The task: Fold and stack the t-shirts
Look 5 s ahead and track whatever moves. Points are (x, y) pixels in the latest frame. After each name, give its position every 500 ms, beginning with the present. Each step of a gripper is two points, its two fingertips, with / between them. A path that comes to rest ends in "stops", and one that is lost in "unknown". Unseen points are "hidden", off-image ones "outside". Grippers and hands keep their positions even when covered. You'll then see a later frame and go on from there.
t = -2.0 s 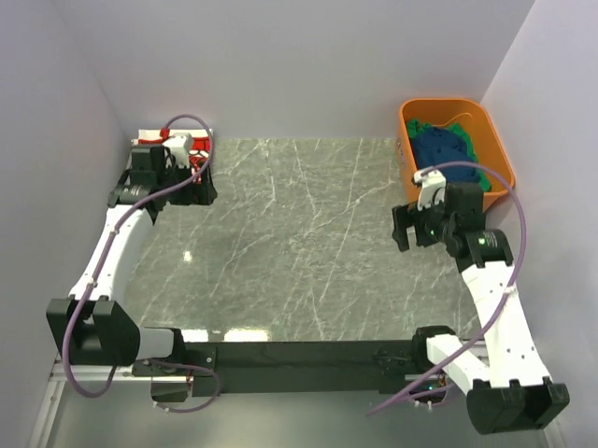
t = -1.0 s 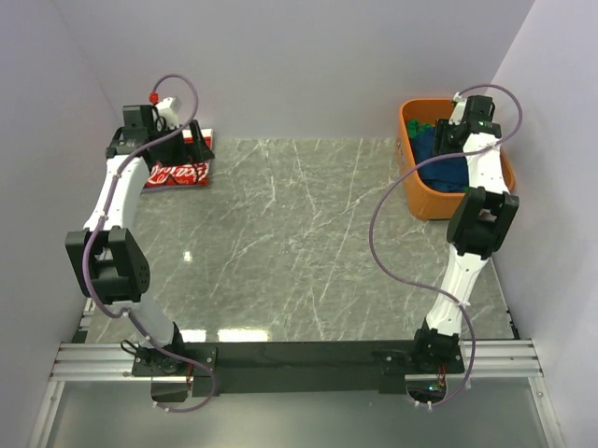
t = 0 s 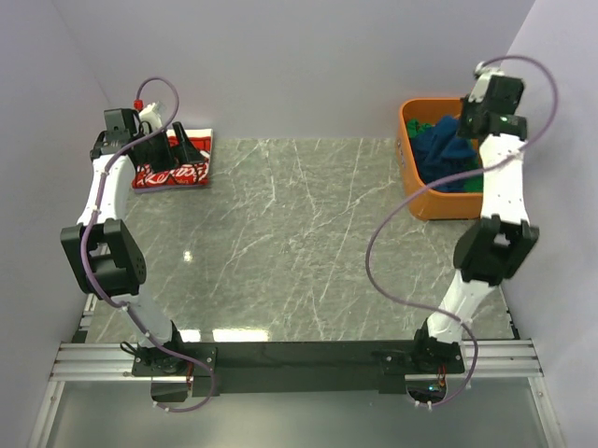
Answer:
dark blue t-shirt: (443, 155) (456, 127) (454, 103) (357, 177) (306, 260) (306, 260) (306, 260) (300, 260) (297, 269) stops
robot's left gripper: (181, 165)/(204, 158) (176, 150)/(199, 144) (173, 145)/(197, 141) (175, 149)/(199, 147) (227, 194)/(243, 206) (237, 225)/(253, 223) (262, 229)/(277, 229) (244, 235)/(244, 235) (209, 241)/(224, 253) (272, 209)/(281, 224) (284, 245)/(290, 256)
robot's right gripper: (460, 130)/(460, 130) (490, 69)/(490, 69) outside (372, 42)/(372, 42) (373, 207)/(390, 205) (308, 269)/(319, 256) (315, 273)/(315, 272) (372, 248)/(372, 248) (371, 236)/(379, 232) (364, 259)/(381, 254) (362, 265)/(371, 264)

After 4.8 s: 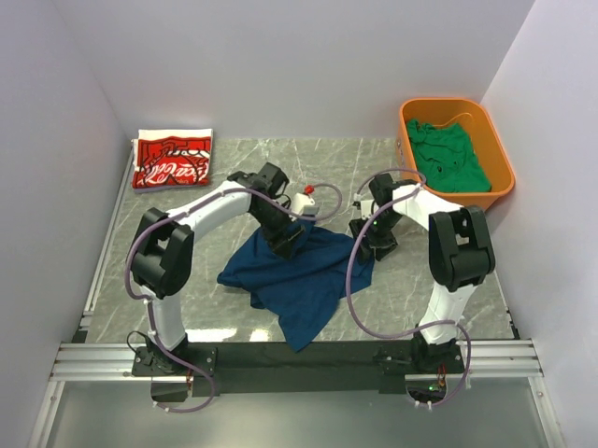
dark blue t-shirt: (297, 270) (297, 270) (307, 223) (315, 188) (310, 202) (298, 164) (294, 143) (307, 161) (289, 234) (270, 250) (264, 238)
robot's left gripper: (282, 242)/(289, 258) (281, 222)/(281, 222) (197, 130)/(197, 130) (163, 98)/(163, 98) (171, 150)/(171, 150) (122, 61)/(122, 61) (103, 59)/(103, 59) (56, 69)/(56, 69) (40, 100)/(40, 100) (181, 136)/(181, 136) (187, 151)/(210, 153)
robot's right gripper: (359, 263)/(376, 260) (370, 260)/(370, 260) (388, 188)/(388, 188) (404, 140)/(404, 140) (396, 210)/(396, 210) (443, 103)/(443, 103) (467, 70)/(467, 70) (499, 102)/(499, 102) (474, 142)/(474, 142) (358, 184)/(360, 182) (370, 187)/(388, 173)

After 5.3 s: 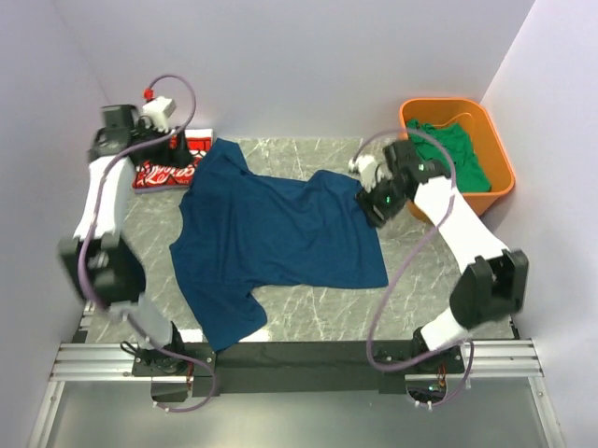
dark blue t-shirt: (265, 239) (265, 239) (265, 239) (264, 234) (263, 227) stops
robot's left gripper: (174, 154)/(196, 160) (189, 268)/(203, 280) (195, 281)/(204, 299) (197, 293)/(197, 293) (189, 267)/(189, 267) stops
robot's right gripper: (370, 226)/(382, 213) (380, 281)/(392, 272) (382, 287)/(386, 284) (377, 252)/(377, 252) (366, 226)/(371, 225) (367, 233)/(376, 232) (366, 233)/(375, 233) (368, 236)/(371, 236) (372, 230)/(374, 230) (374, 237)/(378, 236) (370, 240)/(374, 240)

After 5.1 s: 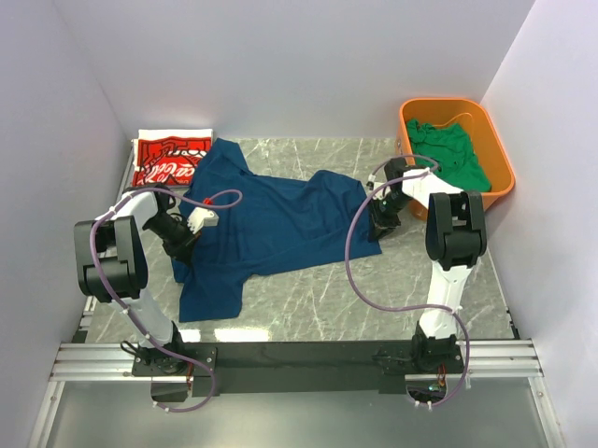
dark blue t-shirt: (263, 226) (261, 223) (259, 209) (278, 167) (288, 145) (304, 133) (354, 126) (374, 153) (340, 183) (292, 224) (297, 226)
robot's left gripper: (191, 264)/(191, 264) (190, 264)/(190, 264) (177, 242)/(177, 242) (152, 141)/(152, 141) (107, 59)/(107, 59) (155, 45)/(155, 45) (120, 1)/(120, 1) (216, 171)/(221, 174) (207, 167)/(213, 169) (224, 251)/(229, 260) (246, 290)/(245, 304)
robot's right gripper: (370, 240)/(372, 240) (372, 234)/(372, 234) (387, 210)/(387, 210) (419, 135)/(419, 135) (481, 61)/(481, 61) (431, 47)/(431, 47) (443, 26)/(443, 26) (392, 131)/(392, 131) (322, 74)/(322, 74) (341, 112)/(341, 112) (347, 138)/(347, 138)

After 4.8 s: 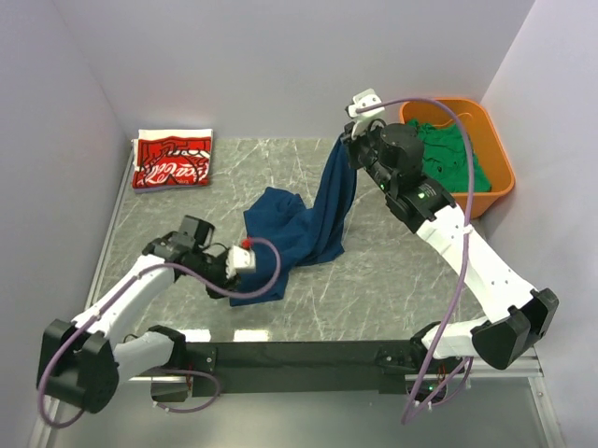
dark blue t-shirt: (297, 225) (297, 227) (300, 227) (303, 201) (282, 118) (268, 124) (278, 187) (281, 219) (281, 233) (282, 256) (283, 264)
robot's left gripper: (240, 279)/(241, 294) (251, 291)/(249, 308) (251, 292)/(251, 292) (212, 172)/(212, 172) (158, 10)/(158, 10) (166, 86)/(166, 86) (195, 256)/(195, 256) (194, 273)/(196, 298) (219, 217)/(223, 222) (208, 263)/(209, 265) (213, 194)/(220, 203)
robot's right gripper: (345, 134)/(345, 134) (351, 144)/(351, 144) (371, 151)/(371, 151) (391, 150)/(391, 150) (404, 26)/(404, 26) (392, 101)/(392, 101) (384, 213)/(384, 213) (387, 272)/(393, 250) (359, 228)/(362, 226) (367, 249)/(370, 247) (366, 211)/(372, 205)

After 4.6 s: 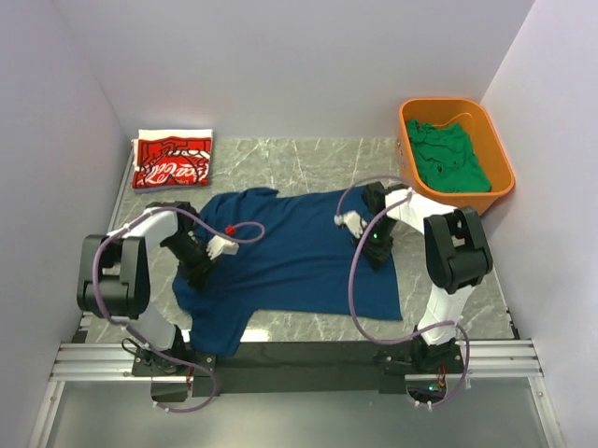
dark blue t-shirt: (282, 261) (283, 265) (283, 266) (283, 266) (282, 261) (279, 260) (278, 271) stops
robot's left gripper: (202, 288)/(203, 291) (219, 172)/(227, 180) (249, 177)/(259, 184) (258, 189)/(266, 196) (260, 190)/(260, 190) (230, 171)/(230, 171) (211, 260)/(216, 276) (220, 208)/(225, 222) (227, 227)/(230, 240) (219, 224)/(221, 240) (220, 206)/(214, 228)
robot's right gripper: (375, 269)/(377, 266) (362, 188)/(369, 183) (361, 198)/(372, 191) (355, 189)/(368, 182) (361, 190)/(361, 190) (377, 180)/(377, 180) (385, 246)/(385, 246) (383, 239)/(383, 239) (383, 237)/(383, 237) (383, 237)/(383, 237) (382, 244)/(382, 244)

